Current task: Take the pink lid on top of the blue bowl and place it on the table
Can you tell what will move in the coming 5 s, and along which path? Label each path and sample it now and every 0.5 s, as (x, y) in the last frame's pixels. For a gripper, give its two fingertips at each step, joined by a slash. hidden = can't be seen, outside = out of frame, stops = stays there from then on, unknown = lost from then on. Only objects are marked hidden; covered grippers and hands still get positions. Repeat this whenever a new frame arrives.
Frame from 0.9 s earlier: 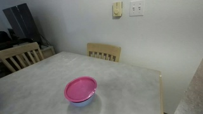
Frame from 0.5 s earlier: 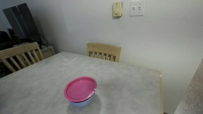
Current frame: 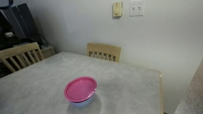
pink plastic lid: (81, 89) (81, 89) (81, 89) (81, 89) (81, 89) (81, 89) (81, 89) (81, 89) (81, 89) (81, 89) (87, 88)
gripper: (15, 42)/(6, 44) (26, 55)/(17, 54) (38, 66)/(25, 65) (61, 74)/(42, 75) (70, 75)/(52, 78) (65, 77)/(50, 76) (67, 82)/(54, 80) (73, 85)/(60, 82) (77, 84)/(65, 83) (78, 84)/(70, 84) (77, 85)/(75, 85)

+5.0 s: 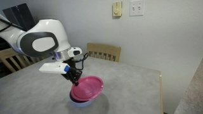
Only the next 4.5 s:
pink plastic lid: (87, 88) (88, 87) (84, 74) (70, 65) (64, 64) (62, 70) (59, 76) (59, 78) stops
gripper: (77, 85)/(75, 85) (77, 82)/(76, 82) (73, 71)/(72, 71) (59, 61)/(58, 62) (55, 61)/(53, 61) (55, 66)/(54, 66) (54, 70)/(53, 70) (56, 74)/(55, 72) (48, 61)/(44, 59) (32, 49)/(26, 48)

